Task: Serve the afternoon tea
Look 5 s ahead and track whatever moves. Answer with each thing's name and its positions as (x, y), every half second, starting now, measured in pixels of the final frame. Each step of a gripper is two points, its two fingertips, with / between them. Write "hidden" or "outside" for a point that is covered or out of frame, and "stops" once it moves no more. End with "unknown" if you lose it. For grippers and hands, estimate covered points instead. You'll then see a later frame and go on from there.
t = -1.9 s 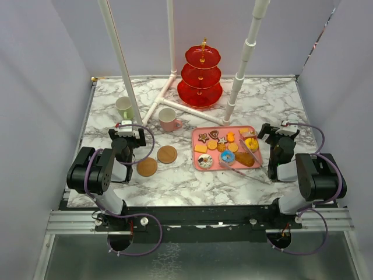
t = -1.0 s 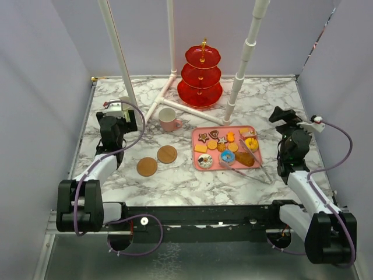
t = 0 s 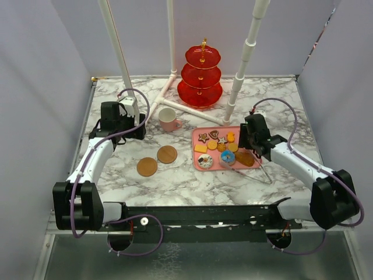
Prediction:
pink-tipped metal tongs: (249, 166) (249, 166) (244, 163) (238, 160) (226, 163) (206, 167) (203, 165) (200, 160) (211, 144) (201, 111) (200, 101)
blue frosted donut: (227, 157) (227, 157) (225, 156) (221, 154) stops
robot's left gripper: (127, 127)/(146, 131) (132, 125)/(151, 130) (136, 124)/(154, 130) (143, 125)/(160, 135) (158, 117)/(168, 139) (180, 150)/(178, 174) (181, 163)/(180, 171) (181, 171)/(181, 173) (194, 162)/(194, 164) (189, 133)/(190, 134) (186, 121)/(186, 122)
robot's right gripper: (241, 142)/(252, 143) (241, 140)/(247, 141) (242, 141)/(245, 141) (245, 139)/(245, 139) (230, 138)/(230, 137) (200, 138)/(200, 138) (190, 136)/(190, 136) (181, 141)/(192, 130) (208, 140)/(222, 123) (225, 143)/(238, 124) (205, 123)/(215, 111)

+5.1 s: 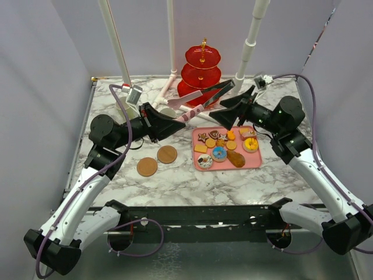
robot's right gripper: (209, 114)/(218, 104) (210, 113)/(211, 96) (208, 111)/(207, 94) (209, 109)/(207, 91) (212, 112)/(205, 93) (217, 119)/(214, 95) (214, 115)/(216, 95) (216, 108)/(217, 87) (217, 106)/(213, 84) (210, 109)/(203, 90) (206, 112)/(198, 92)

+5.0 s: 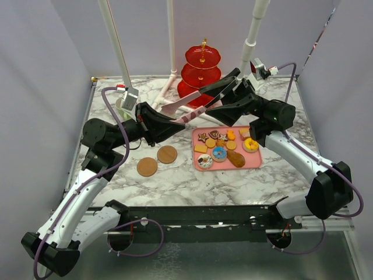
pink-tipped metal tongs: (201, 103) (198, 101) (198, 101) (198, 104) (198, 104) (203, 113) (204, 112) (205, 110) (206, 113) (210, 112) (220, 111)
robot's left gripper: (185, 122)/(185, 124) (184, 122)/(185, 123) (185, 122)/(185, 123) (185, 126)/(185, 127) (185, 126)/(185, 127) (186, 131)/(186, 132) (185, 132)/(185, 133) (184, 132)/(184, 133) (185, 130)/(186, 132) (180, 113)/(189, 136) (172, 105)/(187, 121)
robot's right gripper: (206, 112)/(198, 92) (198, 108)/(194, 90) (196, 110)/(194, 91) (199, 115)/(194, 96) (197, 112)/(195, 93) (203, 124)/(200, 104) (205, 122)/(199, 102) (203, 120)/(199, 96) (203, 119)/(201, 101) (205, 121)/(208, 102) (214, 118)/(225, 103)

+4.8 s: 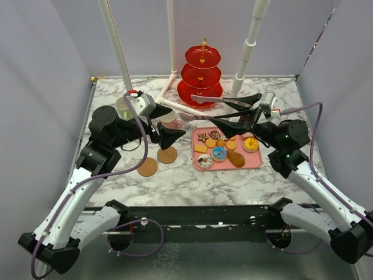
pink-tipped metal tongs: (217, 108) (226, 115) (231, 124) (231, 137) (232, 143) (232, 147) (231, 147) (230, 143) (220, 121) (207, 101) (210, 99)
blue frosted donut: (219, 153) (219, 153) (219, 153) (219, 153) (219, 153) (219, 153) (218, 153) (217, 148) (208, 124) (199, 100) (204, 97)
robot's left gripper: (173, 109)/(186, 130) (168, 113)/(184, 123) (167, 110)/(184, 120) (172, 99)/(189, 108) (170, 99)/(188, 108) (169, 99)/(186, 108) (169, 99)/(186, 108) (169, 99)/(186, 108) (168, 97)/(185, 106) (165, 100)/(182, 108) (164, 102)/(181, 110)
robot's right gripper: (211, 117)/(220, 99) (217, 125)/(230, 113) (224, 128)/(238, 119) (225, 138)/(239, 130) (227, 146)/(241, 140) (224, 144)/(237, 139) (223, 146)/(234, 141) (224, 142)/(233, 137) (214, 120)/(223, 116) (201, 98)/(211, 95) (204, 96)/(214, 93)

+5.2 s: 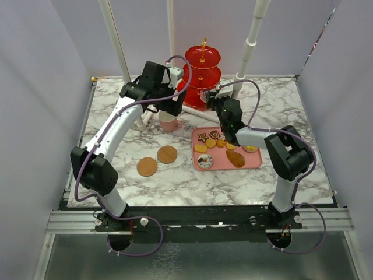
pink-tipped metal tongs: (212, 98) (216, 97) (215, 98) (214, 100) (215, 104) (212, 123) (216, 145) (219, 154) (219, 156) stops
robot's left gripper: (163, 103)/(181, 111) (164, 104)/(181, 113) (165, 105)/(182, 114) (165, 105)/(182, 114) (165, 104)/(182, 114) (176, 84)/(193, 94) (185, 70)/(201, 82) (190, 63)/(201, 79) (193, 60)/(201, 76) (198, 65)/(200, 69) (206, 69)/(207, 72)
robot's right gripper: (208, 93)/(218, 90) (213, 93)/(221, 90) (211, 94)/(220, 91) (208, 96)/(220, 91) (212, 98)/(224, 93) (207, 125)/(219, 119) (210, 147)/(222, 139) (212, 153)/(224, 146) stops

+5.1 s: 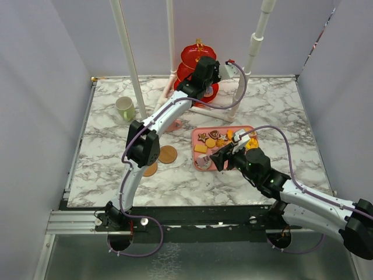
pink-tipped metal tongs: (217, 157) (217, 157) (218, 158) (219, 158) (216, 139) (211, 115) (206, 106) (204, 99) (205, 97) (205, 98) (204, 100)
white sprinkled donut: (203, 162) (203, 162) (205, 161) (206, 161) (205, 139) (201, 114) (198, 105) (196, 98) (198, 95) (197, 95) (196, 97)
robot's left gripper: (206, 69)/(208, 73) (203, 63)/(214, 79) (194, 55)/(210, 69) (186, 67)/(203, 80) (180, 68)/(197, 80) (176, 67)/(194, 78) (170, 65)/(188, 76) (170, 66)/(188, 78) (169, 69)/(186, 81) stops
robot's right gripper: (211, 155)/(224, 148) (211, 155)/(225, 147) (212, 154)/(226, 146) (211, 157)/(224, 149) (215, 144)/(221, 141) (208, 100)/(214, 98) (202, 94)/(208, 92) (201, 95)/(207, 94) (203, 91)/(209, 90) (199, 94)/(210, 93) (201, 96)/(214, 94)

